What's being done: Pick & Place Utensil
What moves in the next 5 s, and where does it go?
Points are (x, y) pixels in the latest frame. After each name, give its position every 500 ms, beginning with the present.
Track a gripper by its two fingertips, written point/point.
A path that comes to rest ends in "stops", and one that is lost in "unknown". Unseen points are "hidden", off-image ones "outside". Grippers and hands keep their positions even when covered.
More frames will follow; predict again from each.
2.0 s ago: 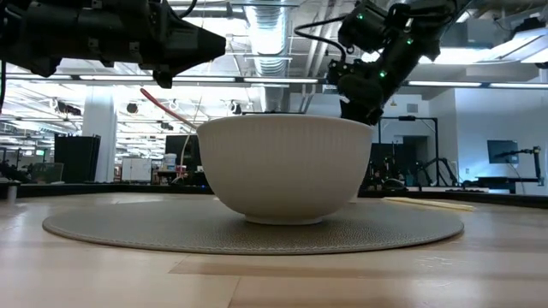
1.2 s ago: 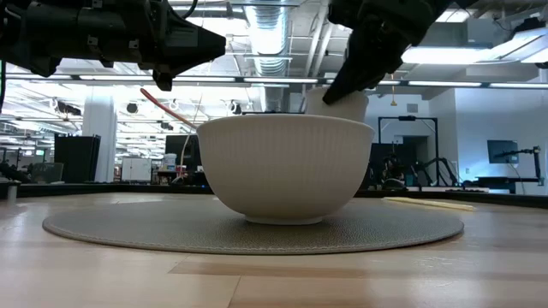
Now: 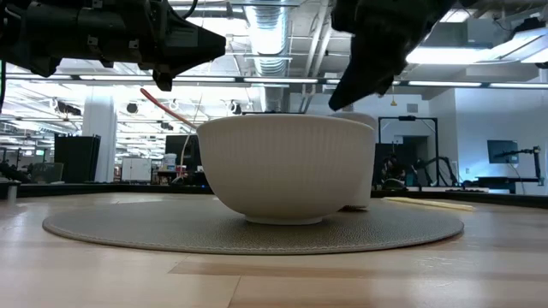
yellow plastic utensil: (427, 203) (427, 203) (427, 203) (427, 203) (425, 203) (417, 202) (416, 202) (415, 203) (412, 165) (389, 79) (348, 47)
robot's right gripper: (331, 106)/(331, 108) (329, 57)/(329, 60) (394, 72)/(395, 72) (409, 162)/(413, 161) (406, 195)/(411, 194) (399, 199)/(403, 198) (393, 188)/(397, 188) (391, 203)/(395, 203) (379, 182)/(379, 182) (342, 42)/(342, 42) outside

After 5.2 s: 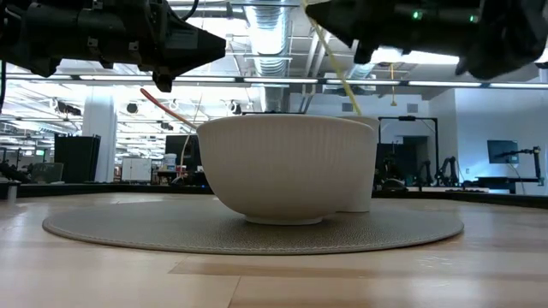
yellow plastic utensil: (330, 56) (313, 61) (304, 100) stops
robot's left gripper: (225, 51)/(225, 44) (225, 51)/(225, 44) (225, 51)/(225, 44) (225, 51)/(225, 45) outside outside outside (119, 20)/(118, 20) (131, 31)/(130, 30) stops
robot's right gripper: (307, 11)/(307, 11) (298, 34)/(299, 36) (296, 34)/(299, 43) outside outside outside (402, 4)/(399, 11) (424, 28)/(421, 34) (439, 42)/(434, 46) (441, 46)/(435, 52) (434, 65)/(429, 70)

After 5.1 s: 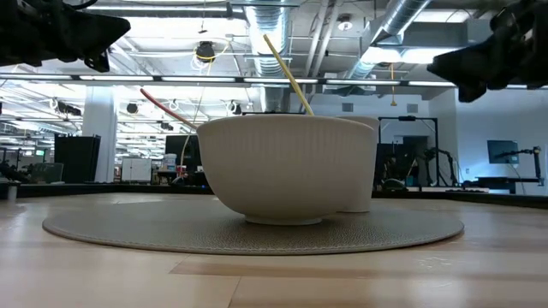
robot's left gripper: (129, 27)/(128, 26) (129, 27)/(128, 26) (129, 27)/(128, 26) (129, 27)/(128, 26) (129, 27)/(128, 26) (131, 33)/(130, 32) (136, 49)/(135, 49) (138, 53)/(137, 53) (138, 51)/(137, 51) stops

